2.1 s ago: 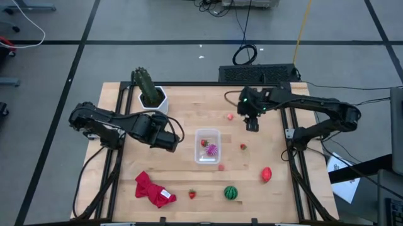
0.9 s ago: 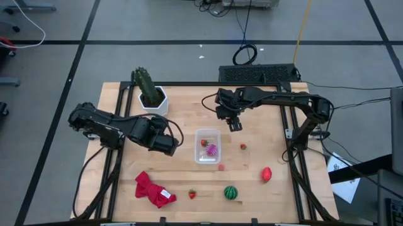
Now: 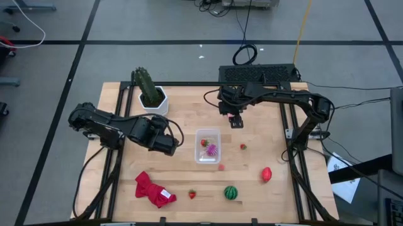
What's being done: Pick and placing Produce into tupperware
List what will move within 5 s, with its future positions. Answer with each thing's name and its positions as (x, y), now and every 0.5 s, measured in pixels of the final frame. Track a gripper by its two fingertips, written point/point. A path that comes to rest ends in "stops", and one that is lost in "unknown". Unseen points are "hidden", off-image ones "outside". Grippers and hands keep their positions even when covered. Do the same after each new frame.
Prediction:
robot's right gripper: (230, 120)/(229, 110) (238, 126)/(236, 117) (230, 125)/(228, 116) (230, 124)/(228, 114) (231, 124)/(229, 116) (232, 117)/(230, 108) (232, 117)/(231, 108) (235, 119)/(234, 110) stops

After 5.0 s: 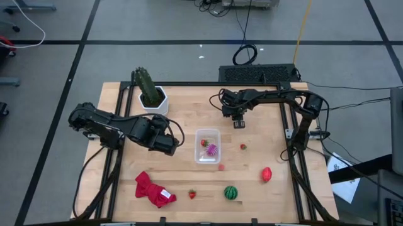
robot's left gripper: (158, 132)/(167, 138) (158, 131)/(167, 137) (150, 123)/(159, 128) (136, 129)/(145, 133) stops
robot's right gripper: (234, 117)/(233, 114) (235, 116)/(235, 113) (228, 126)/(227, 122) (217, 141)/(215, 138) (214, 149)/(212, 145) (209, 150)/(207, 147) (207, 152)/(205, 149) (207, 151)/(206, 148) (207, 151)/(205, 148) (207, 153)/(205, 146) (203, 140)/(200, 133)

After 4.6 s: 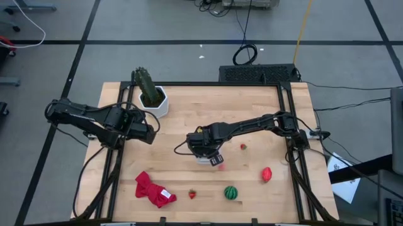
robot's right gripper: (208, 153)/(205, 146) (207, 138)/(204, 131) (248, 139)/(249, 131) (247, 143)/(251, 137) (240, 143)/(244, 139) (230, 142)/(232, 137) (240, 138)/(243, 133) (250, 139)/(255, 134) (245, 144)/(250, 139) (242, 145)/(247, 140) (243, 148)/(248, 142)

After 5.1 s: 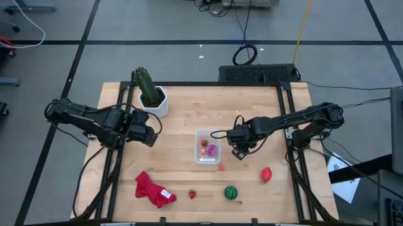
robot's right gripper: (243, 149)/(249, 143) (243, 150)/(249, 144) (241, 152)/(247, 146) (240, 150)/(245, 144) (239, 153)/(244, 147) (239, 153)/(244, 147) (237, 152)/(241, 148) (237, 151)/(240, 148) (237, 148)/(239, 145) (218, 138)/(219, 134) (209, 140)/(210, 135)

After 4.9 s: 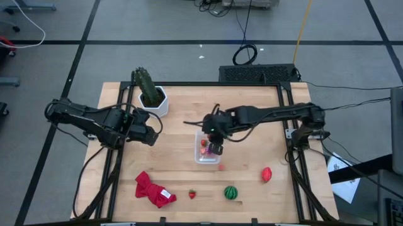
robot's right gripper: (210, 139)/(211, 134) (210, 143)/(210, 138) (212, 145)/(212, 141) (207, 145)/(207, 141) (209, 142)/(209, 138) (209, 142)/(209, 138) (209, 144)/(209, 139) (209, 145)/(209, 140) (209, 146)/(209, 139) (211, 146)/(211, 138) (230, 153)/(230, 145)

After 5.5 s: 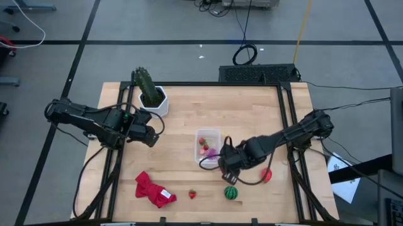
robot's right gripper: (230, 168)/(234, 161) (226, 171)/(230, 166) (228, 172)/(232, 167) (225, 172)/(231, 167) (218, 178)/(223, 171) (219, 173)/(225, 167) (221, 171)/(227, 165) (219, 171)/(225, 165) stops

